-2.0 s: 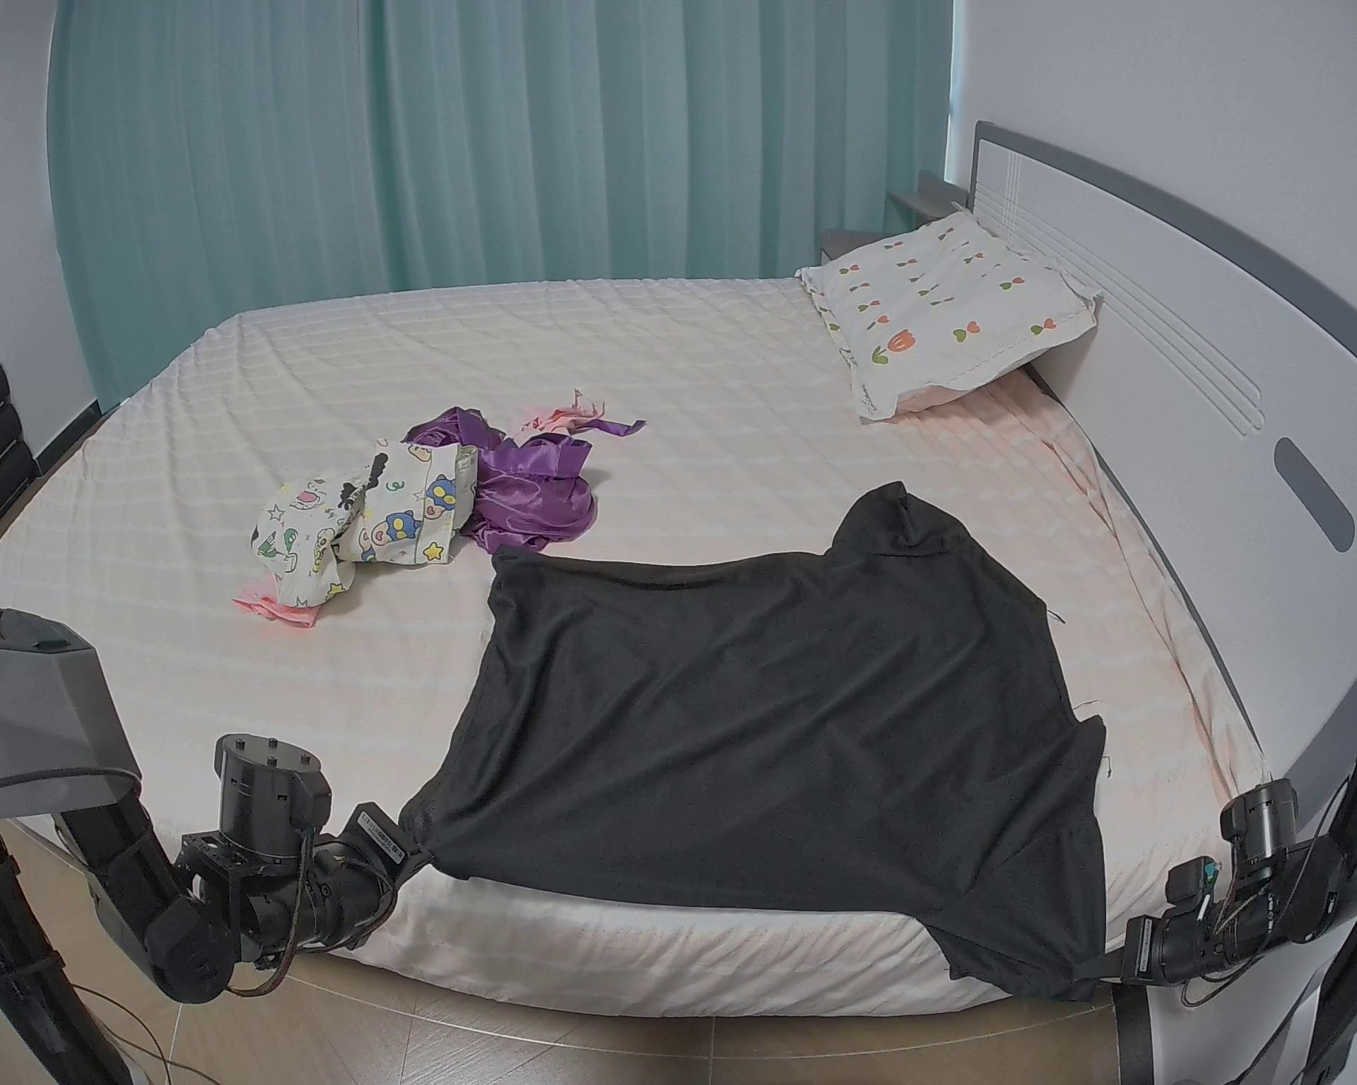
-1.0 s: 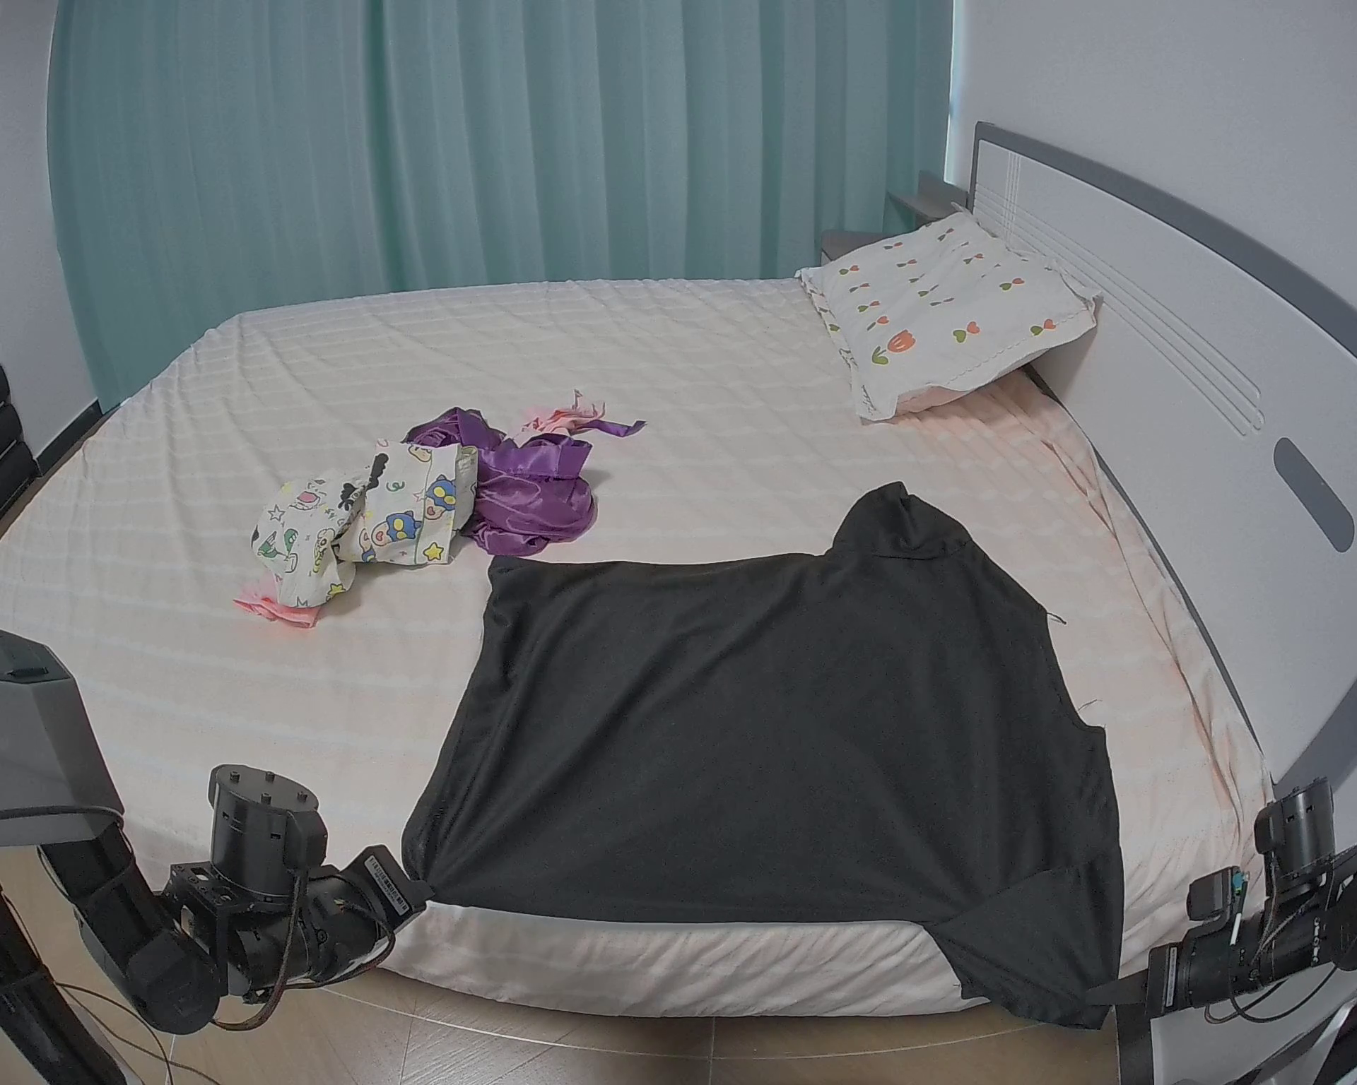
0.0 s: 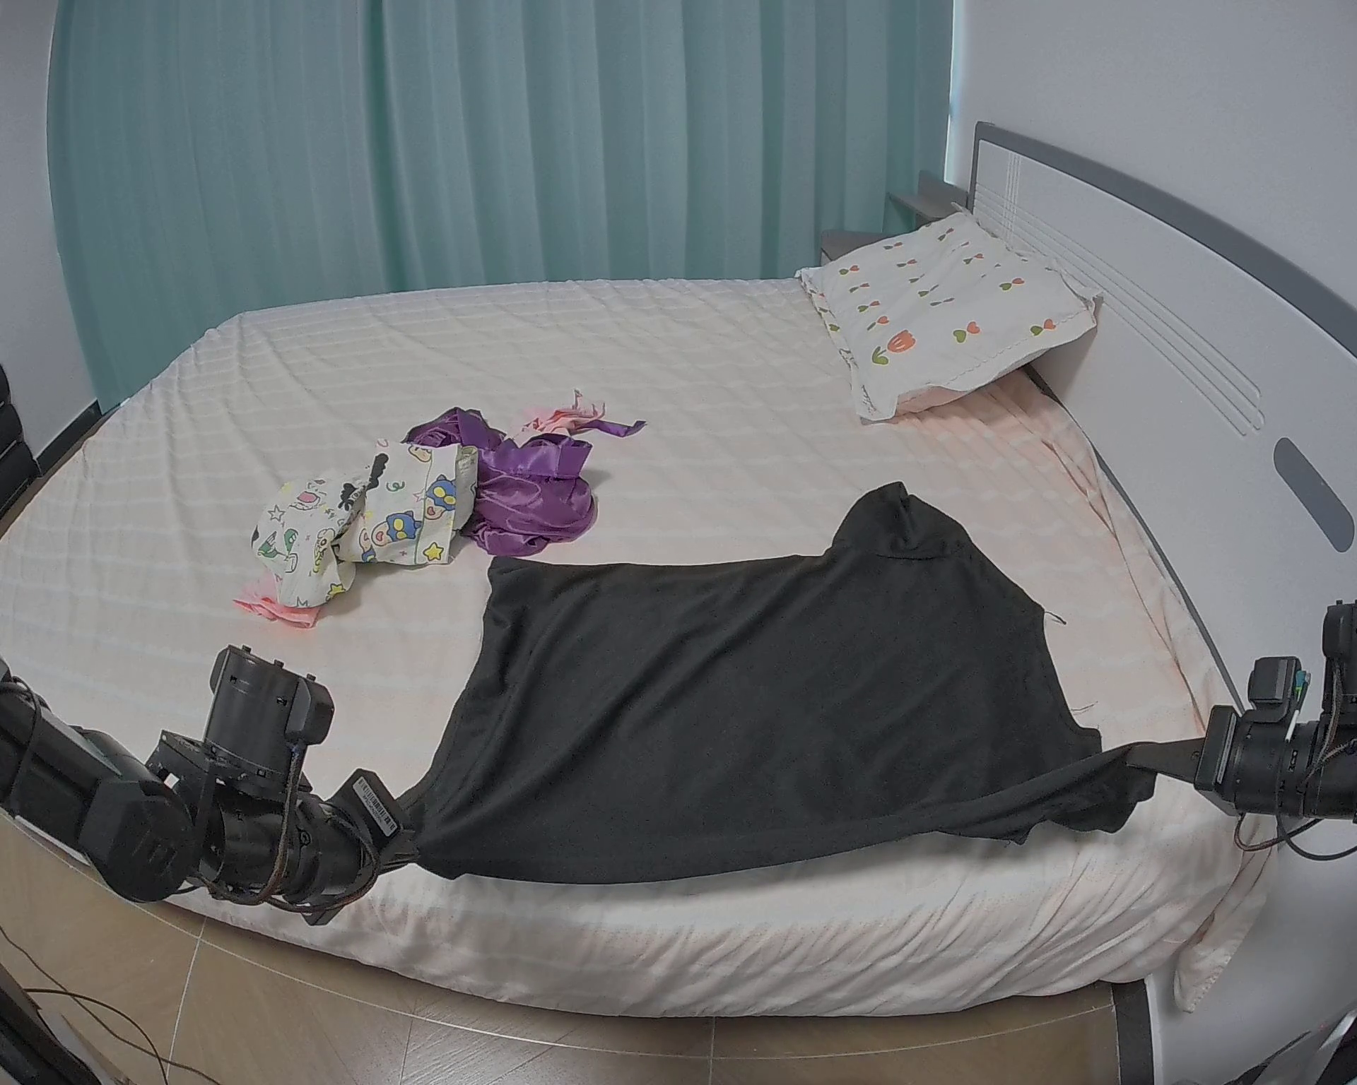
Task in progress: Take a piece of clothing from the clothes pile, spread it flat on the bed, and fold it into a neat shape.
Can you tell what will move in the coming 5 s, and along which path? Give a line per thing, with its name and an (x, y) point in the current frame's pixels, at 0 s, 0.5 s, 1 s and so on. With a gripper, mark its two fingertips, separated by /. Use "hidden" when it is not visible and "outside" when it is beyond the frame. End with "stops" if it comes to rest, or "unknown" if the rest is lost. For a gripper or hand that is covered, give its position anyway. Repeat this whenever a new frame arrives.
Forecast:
black T-shirt: (774, 704) (772, 718) (772, 727) (787, 746) (787, 746) (787, 746) (787, 746) (788, 746) (790, 744) stops
robot's left gripper: (410, 857)/(414, 852) (410, 903)/(414, 899) (405, 926)/(410, 922) (401, 919)/(406, 915) (414, 879)/(418, 874) (384, 904)/(459, 828) (397, 815)/(475, 750) (433, 792)/(513, 740) (464, 734)/(468, 731) (440, 680)/(443, 676) (405, 720)/(470, 657)
robot's right gripper: (1133, 753)/(1135, 754) (1138, 805)/(1140, 806) (1151, 831)/(1155, 833) (1154, 839)/(1156, 840) (1136, 822)/(1140, 824) (1090, 828)/(1143, 851) stops

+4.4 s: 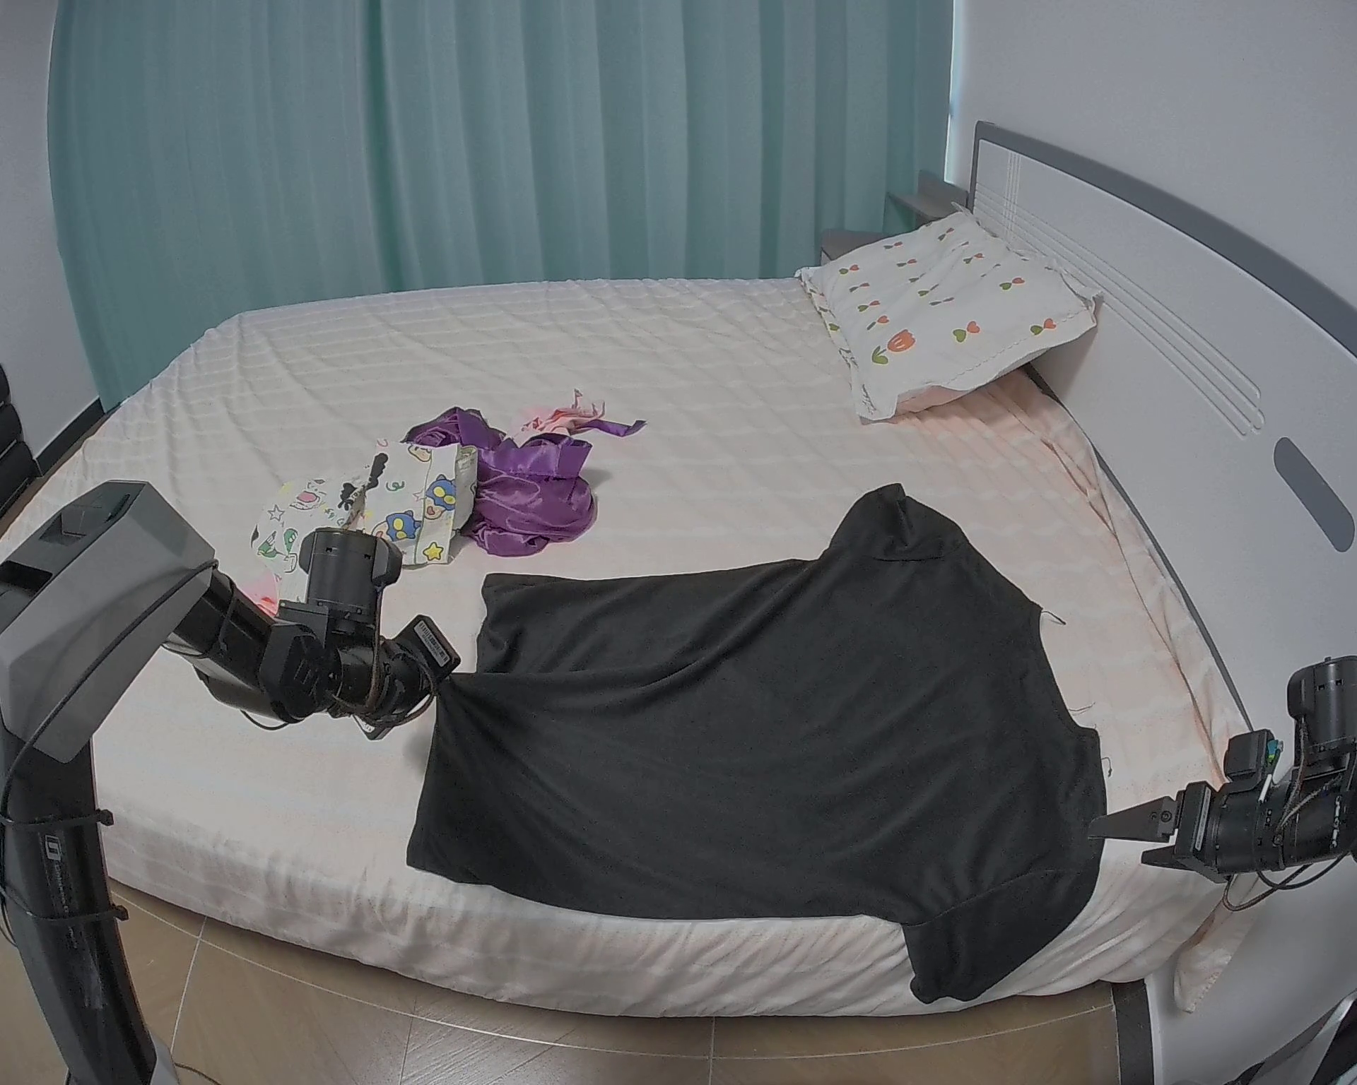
robot's left gripper: (439, 683)/(443, 680) (409, 719)/(473, 658) (375, 751)/(444, 690) (398, 862)/(479, 820) (413, 884)/(488, 834) (415, 873)/(481, 817) (412, 875)/(470, 814) (410, 861)/(465, 802) (434, 861)/(467, 823) (426, 858)/(429, 854) (403, 823)/(405, 819)
robot's right gripper: (1094, 826)/(1145, 854) (1092, 830)/(1144, 858) (1092, 834)/(1143, 862) (1091, 835)/(1143, 863) (1090, 837)/(1142, 865) (1090, 838)/(1141, 866) (1087, 843)/(1138, 869) (1082, 847)/(1134, 873) (1080, 850)/(1132, 875) (1079, 839)/(1131, 865) (1070, 795)/(1119, 825)

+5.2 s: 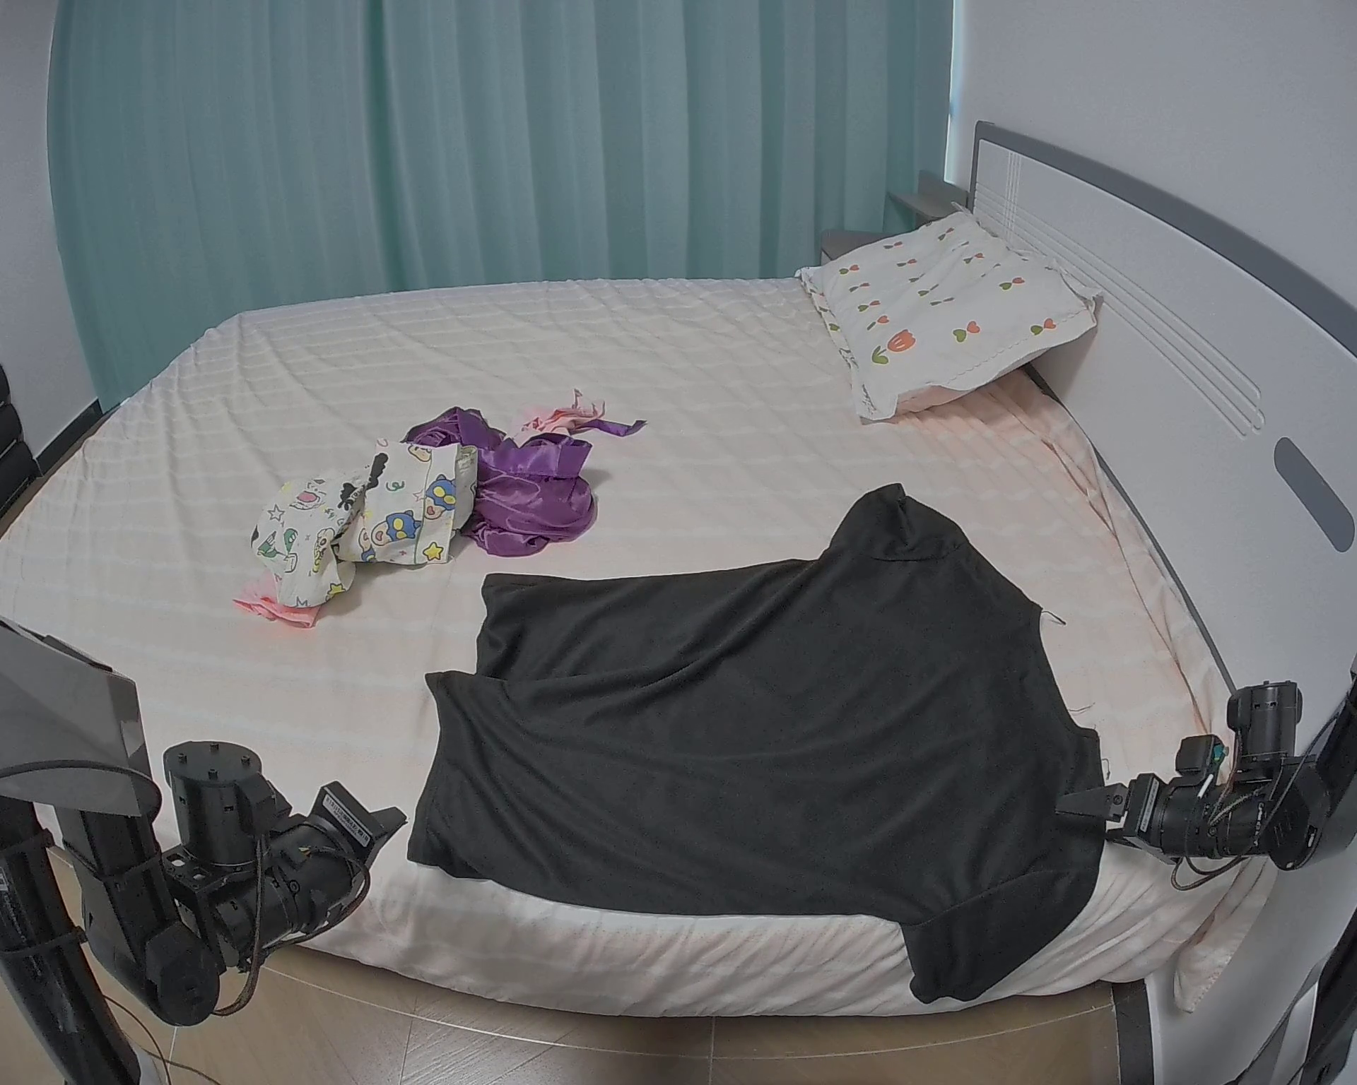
black T-shirt: (795, 735) (793, 730) (791, 725) (791, 725) (791, 725) (790, 725) (790, 725) (789, 725) (799, 711) stops
robot's left gripper: (400, 819)/(403, 815) (381, 804)/(383, 799) (398, 797)/(400, 792) (453, 823)/(456, 820) (421, 877)/(478, 822) (418, 851)/(477, 793) (428, 841)/(487, 784) (447, 835)/(450, 832) (429, 759)/(432, 754) (418, 743)/(421, 738) (417, 749)/(420, 744)
robot's right gripper: (1062, 802)/(1110, 832) (1087, 716)/(1089, 719) (1088, 683)/(1095, 693) (1094, 670)/(1118, 719) (1093, 675)/(1117, 724) (1093, 674)/(1117, 723) (1091, 676)/(1116, 725) (1092, 677)/(1117, 726) (1088, 713)/(1117, 755) (1068, 818)/(1106, 844) (1030, 889)/(1075, 902)

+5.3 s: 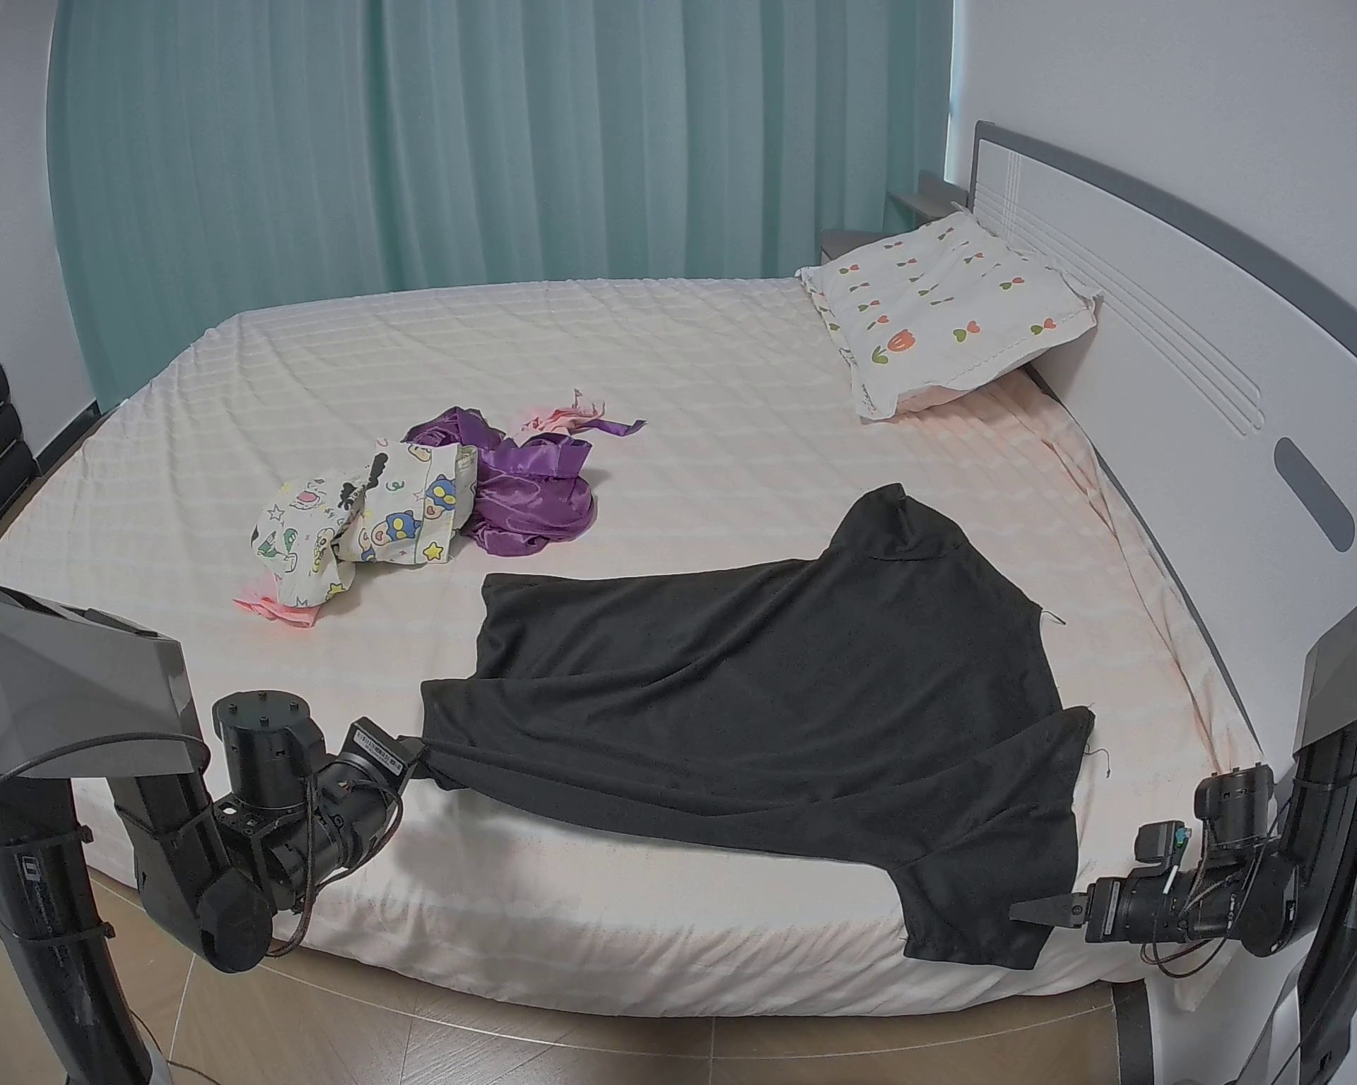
black T-shirt: (804, 704) (804, 704) (804, 706) (804, 707) (798, 705) (790, 700) (783, 694) (778, 680) (777, 671) stops
robot's left gripper: (418, 751)/(421, 746) (419, 751)/(422, 746) (420, 758)/(422, 753) (409, 762)/(411, 757) (398, 788)/(401, 783) (393, 829)/(397, 825) (387, 797)/(390, 793) (380, 743)/(383, 737) (387, 680)/(389, 673) (430, 662)/(432, 656) (440, 693)/(468, 599)
robot's right gripper: (1015, 908)/(1069, 911) (980, 930)/(1038, 931) (1021, 955)/(1024, 955) (1052, 942)/(1055, 942) (1077, 934)/(1079, 933) (1116, 861)/(1118, 860) (1112, 739)/(1114, 739) (1080, 645)/(1082, 646) (1053, 572)/(1056, 575) (1026, 519)/(1028, 522) (979, 505)/(1020, 560)

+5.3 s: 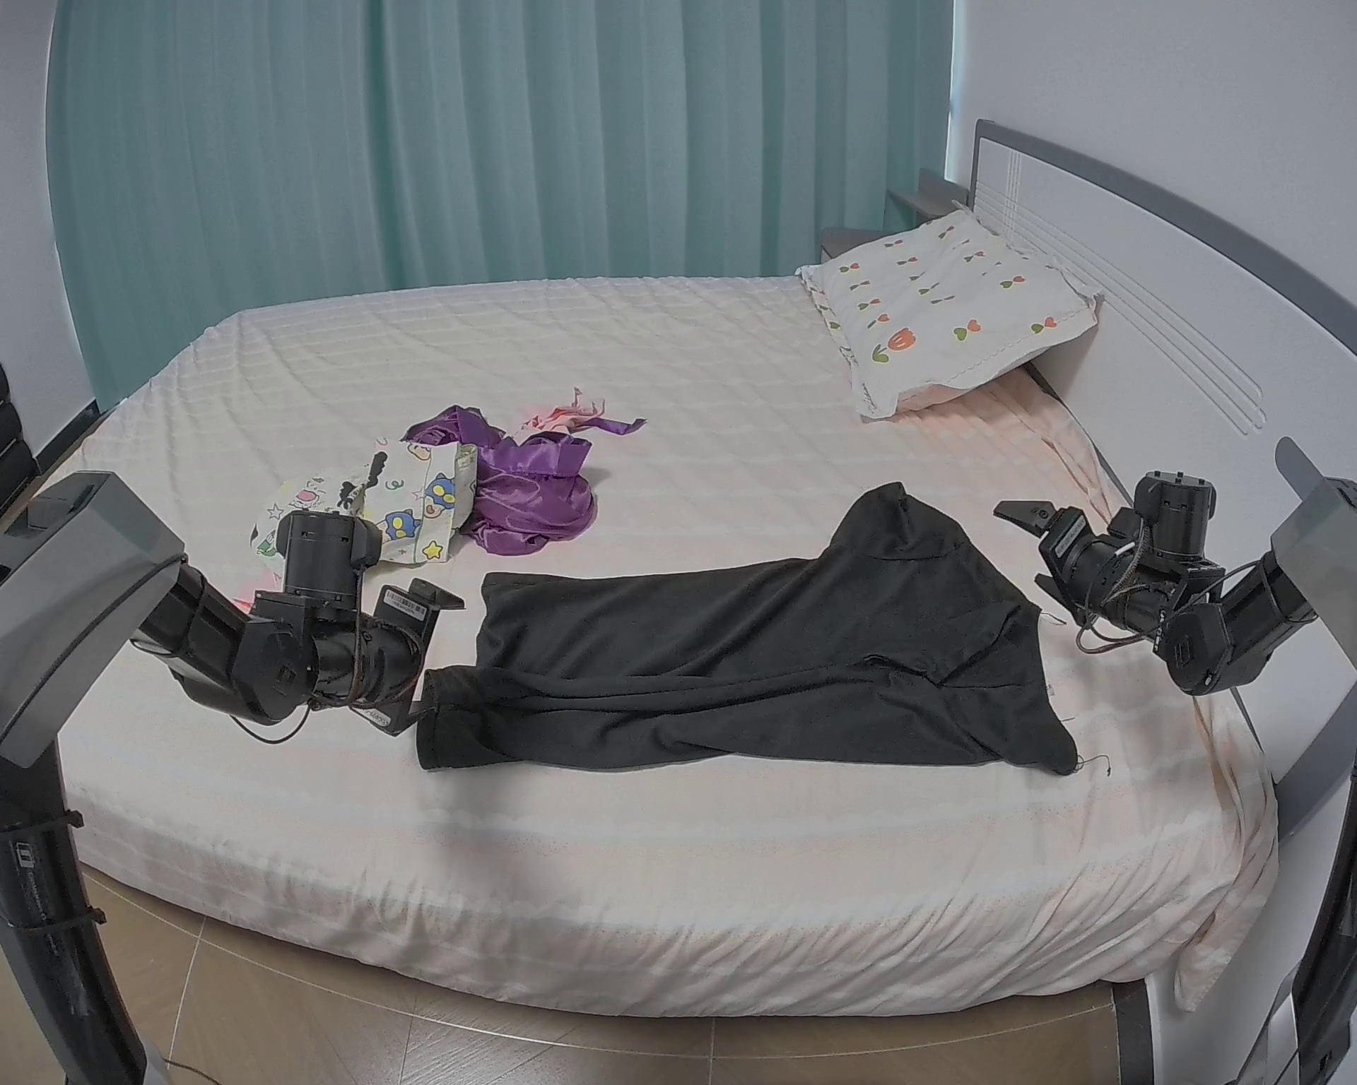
black T-shirt: (778, 661) (778, 662) (781, 682) (786, 730) (793, 743) (814, 748) (838, 752) stops
robot's left gripper: (429, 704)/(460, 607) (384, 722)/(420, 618) (381, 804)/(418, 691) (383, 811)/(420, 696) (385, 816)/(421, 703) (399, 839)/(436, 727) (413, 851)/(444, 739) stops
robot's right gripper: (1004, 510)/(1041, 577) (1053, 583)/(1086, 660) (1074, 625)/(1101, 705) (1064, 631)/(1092, 711) (1052, 648)/(1082, 727) (1053, 644)/(1084, 721) (1039, 686)/(1076, 758) (1026, 686)/(1063, 756) (1056, 726)/(1059, 732) (1069, 729)/(1071, 733) (1082, 733)/(1084, 737)

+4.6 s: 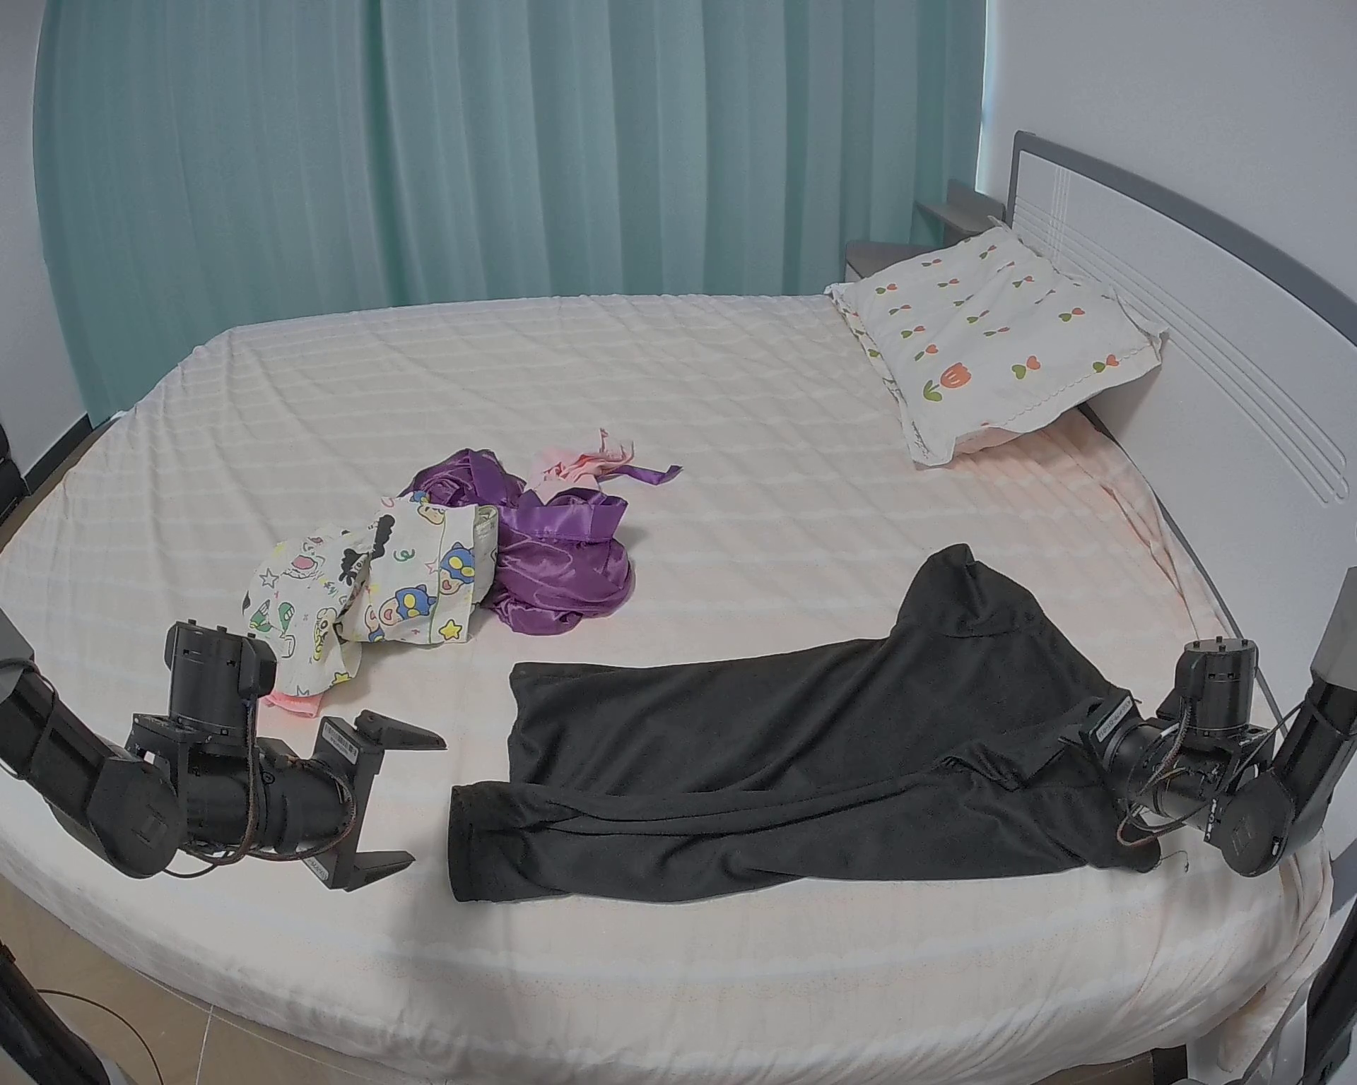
robot's left gripper: (413, 855)/(444, 745) (413, 852)/(442, 741) (413, 852)/(441, 740) (407, 844)/(437, 732) (434, 780)/(486, 682) (487, 819)/(547, 730) (499, 828)/(562, 742) (504, 837)/(570, 750) (487, 810)/(552, 716) (510, 834)/(575, 743) (515, 828)/(575, 740)
robot's right gripper: (1066, 732)/(1068, 736) (1091, 740)/(1093, 744) (1110, 794)/(1113, 799) (1103, 765)/(1152, 825) (1082, 711)/(1137, 756) (1076, 731)/(1129, 775) (1073, 741)/(1127, 784) (1069, 747)/(1123, 790) stops

